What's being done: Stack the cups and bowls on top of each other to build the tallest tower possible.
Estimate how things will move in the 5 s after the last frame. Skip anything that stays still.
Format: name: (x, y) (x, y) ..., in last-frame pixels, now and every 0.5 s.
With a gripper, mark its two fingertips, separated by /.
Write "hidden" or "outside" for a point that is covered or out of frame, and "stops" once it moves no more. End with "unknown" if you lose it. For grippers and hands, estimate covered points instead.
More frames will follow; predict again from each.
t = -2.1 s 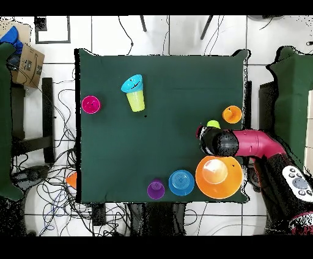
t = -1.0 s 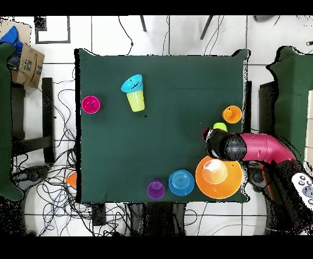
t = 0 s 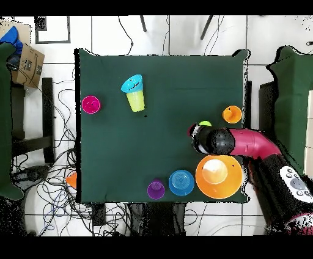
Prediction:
bright green cup: (204, 130) (183, 127) (177, 123) (174, 119) (170, 116) (164, 114) (161, 116) (159, 121) (156, 125) stops
gripper: (197, 131)/(197, 131) (175, 127)/(175, 127) (169, 122)/(169, 122) (167, 116)/(167, 116) (164, 111)/(164, 111) (157, 108)/(157, 108) (157, 107)/(157, 107) (153, 114)/(153, 114) (152, 118)/(152, 118) (152, 115)/(152, 115) (152, 115)/(152, 115)

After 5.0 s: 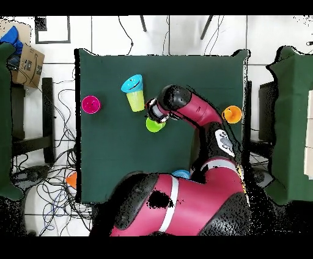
bright green cup: (155, 123) (156, 123) (162, 121) stops
gripper: (152, 115)/(152, 115) (153, 115)/(153, 115) (153, 112)/(158, 119) (159, 113)/(164, 120) (159, 113)/(164, 120) (161, 105)/(167, 113) (165, 96)/(171, 105) (163, 93)/(170, 101) (158, 87)/(164, 94) (153, 86)/(160, 93) (150, 86)/(156, 93)

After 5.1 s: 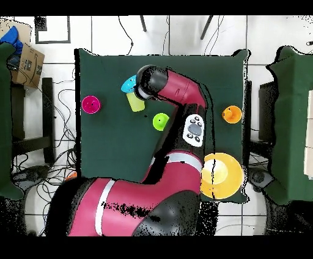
turquoise cup: (133, 85) (133, 85) (133, 85) (133, 85) hidden (133, 85) (132, 85) (127, 86) stops
gripper: (150, 85)/(156, 93) (149, 80)/(155, 88) (147, 80)/(153, 88) (140, 79)/(146, 87) (138, 76)/(143, 85) (139, 72)/(144, 81) (137, 72)/(142, 80) (131, 74)/(136, 82) (129, 81)/(134, 88) (132, 81)/(137, 89) (133, 81)/(139, 89)

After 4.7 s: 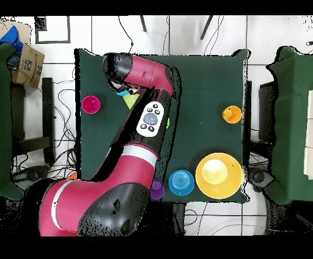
turquoise cup: (126, 87) (126, 87) (127, 86) (128, 86) hidden hidden hidden hidden (139, 78) (145, 87) (144, 101)
pale yellow-green cup: (134, 101) (134, 101) (134, 101) (133, 102) (120, 104) (112, 104) stops
gripper: (133, 81)/(138, 89) (133, 81)/(139, 89) (134, 82)/(139, 90) (134, 85)/(139, 93) (135, 90)/(135, 90) (133, 91)/(133, 91) (129, 89)/(129, 89) (134, 84)/(134, 84) (151, 83)/(151, 83) (156, 95)/(156, 95) (151, 108)/(151, 108)

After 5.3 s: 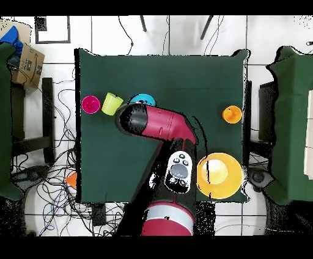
turquoise cup: (142, 107) (144, 109) (151, 106) (153, 105) (150, 105) (150, 105) (157, 108) (158, 111) (152, 108) stops
gripper: (150, 113)/(150, 113) (152, 116)/(152, 116) (163, 111)/(163, 111) (164, 111)/(164, 111) (159, 109)/(159, 109) (160, 109)/(160, 109) (169, 113)/(169, 113) (169, 117)/(169, 117) (162, 111)/(162, 111) (163, 111)/(163, 111) (165, 112)/(165, 112)

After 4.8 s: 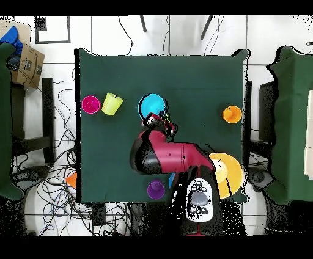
turquoise cup: (153, 108) (155, 110) (154, 114) (156, 115) (162, 118) (161, 117) (160, 118) (158, 121) (158, 120) (159, 119) (162, 121)
gripper: (164, 112)/(164, 112) (166, 114)/(166, 114) (164, 119)/(164, 119) (167, 120)/(167, 120) (173, 123)/(173, 123) (172, 122)/(172, 122) (170, 123)/(170, 123) (168, 126)/(168, 126) (167, 126)/(167, 126) (168, 124)/(168, 124) (170, 120)/(173, 122)

